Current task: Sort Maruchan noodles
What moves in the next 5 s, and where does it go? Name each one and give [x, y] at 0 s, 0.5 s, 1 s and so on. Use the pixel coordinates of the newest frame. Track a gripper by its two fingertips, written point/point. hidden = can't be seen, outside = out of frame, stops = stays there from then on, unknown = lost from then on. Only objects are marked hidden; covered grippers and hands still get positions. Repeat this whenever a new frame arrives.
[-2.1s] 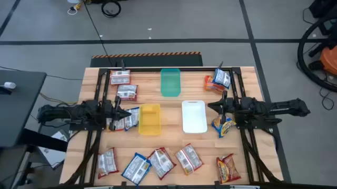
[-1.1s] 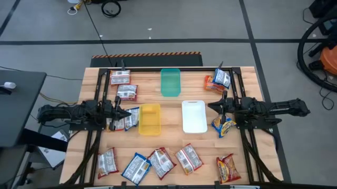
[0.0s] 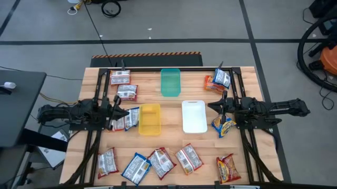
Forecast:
blue snack packet: [131, 118] [131, 118] [131, 118] [131, 118] [131, 118] [131, 119] [136, 123] [153, 124] [150, 124] [148, 129] [146, 132]
robot's left gripper: [130, 114]/[130, 114] [135, 123]/[135, 123] [131, 137]/[131, 139] [131, 126]/[132, 132] [131, 121]/[133, 126] [122, 123]/[122, 123] [131, 120]/[131, 120] [148, 120]/[148, 121] [143, 122]/[143, 122] [144, 128]/[144, 129] [145, 132]/[145, 133]

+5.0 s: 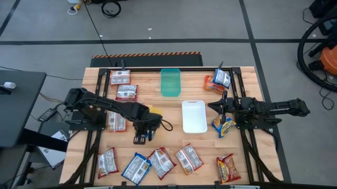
robot's left gripper: [145, 132]/[145, 133] [144, 131]/[144, 133] [144, 157]/[143, 160] [126, 181]/[125, 187] [130, 184]/outside [133, 177]/[131, 183] [134, 176]/[134, 179] [142, 163]/[141, 168] [147, 154]/[145, 161] [142, 155]/[140, 162] [139, 160]/[139, 160]

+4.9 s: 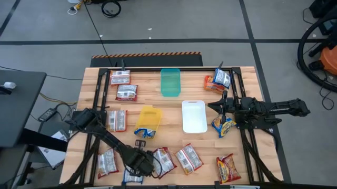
blue snack packet: [134, 170] [138, 166] [143, 155] [152, 132] [153, 116] [152, 111] [152, 109] [151, 107] [151, 108] [154, 110] [153, 110]
robot's left gripper: [140, 158]/[140, 160] [136, 167]/[135, 167] [133, 161]/[133, 161] [148, 127]/[148, 127] [147, 104]/[147, 104] [153, 106]/[153, 107] [154, 100]/[154, 101] [154, 100]/[154, 101] [155, 101]/[155, 103] [156, 92]/[157, 97] [159, 109]/[158, 114]
robot's right gripper: [207, 105]/[208, 104] [207, 105]/[208, 104] [207, 105]/[208, 104] [207, 105]/[208, 104] [207, 105]/[208, 104] [207, 105]/[208, 104] [207, 105]/[208, 104] [207, 105]/[208, 104] [209, 99]/[209, 98] [206, 112]/[207, 110] [225, 138]/[224, 134]

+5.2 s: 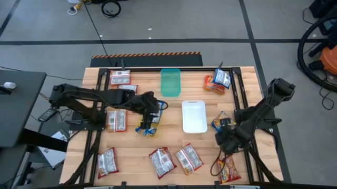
blue and yellow snack packet: [223, 125] [223, 124] [226, 121] [215, 107] [188, 123] [183, 123] [167, 121] [151, 119] [147, 121] [145, 123] [144, 125]
robot's left gripper: [159, 112]/[159, 118] [162, 120]/[161, 125] [168, 120]/[167, 126] [179, 111]/[177, 121] [188, 108]/[184, 121] [186, 114]/[182, 126] [184, 117]/[182, 121] [157, 113]/[156, 117] [152, 119]/[151, 123] [149, 120]/[148, 124] [147, 115]/[146, 120]
robot's right gripper: [223, 139]/[222, 132] [223, 137]/[221, 132] [227, 124]/[227, 124] [213, 108]/[213, 108] [188, 118]/[188, 118] [182, 122]/[182, 122] [180, 120]/[180, 117] [190, 119]/[189, 113] [190, 125]/[190, 119] [193, 130]/[193, 124] [193, 130]/[193, 125]

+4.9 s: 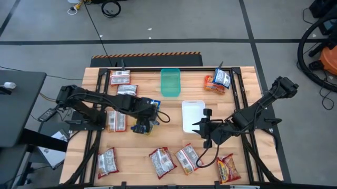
blue snack packet: [143, 131] [142, 133] [140, 135] [138, 138] [138, 138] [138, 138] [138, 139] [138, 141] stops
blue snack packet: [151, 111] [150, 113] [149, 114] [148, 116] [148, 116] [148, 118] [146, 123] [144, 128] stops
blue and yellow snack packet: [144, 125] [143, 127] [143, 128] [142, 130] [141, 131] [141, 131] [141, 132] [141, 135] stops
yellow plastic tray: [146, 120] [146, 122] [145, 124] [144, 126] [144, 126] [144, 126] [143, 127] stops
robot's left gripper: [149, 116]/[148, 120] [145, 116]/[144, 120] [146, 124]/[145, 128] [143, 125]/[142, 132] [153, 94]/[153, 102] [149, 104]/[149, 107] [143, 117]/[143, 118] [141, 125]/[141, 125] [146, 108]/[146, 109] [141, 112]/[141, 113] [143, 110]/[143, 111]
robot's right gripper: [193, 130]/[193, 125] [194, 133]/[194, 128] [198, 136]/[198, 131] [196, 131]/[197, 125] [195, 129]/[195, 122] [196, 132]/[196, 125] [196, 132]/[196, 125] [195, 123]/[196, 116] [210, 92]/[214, 85] [223, 89]/[228, 83] [225, 88]/[228, 84]

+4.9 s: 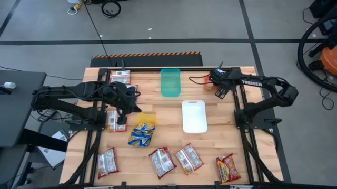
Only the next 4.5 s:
blue snack packet: [221, 78] hidden [203, 79] [185, 92] [181, 101] [170, 104] [160, 108] [150, 112] [145, 115] [145, 116]
robot's left gripper: [142, 111]/[142, 111] [147, 105]/[146, 107] [167, 100]/[166, 110] [184, 94]/[184, 105] [184, 94]/[184, 105] [183, 96]/[183, 103] [173, 96]/[173, 101] [154, 110]/[153, 114] [149, 111]/[149, 115] [151, 111]/[151, 115]
robot's right gripper: [225, 88]/[229, 83] [227, 84]/[227, 83] [213, 82]/[214, 82] [196, 94]/[196, 94] [189, 101]/[189, 101] [187, 101]/[187, 101] [188, 94]/[188, 91] [188, 112]/[188, 108] [183, 124]/[183, 120] [180, 126]/[180, 121]

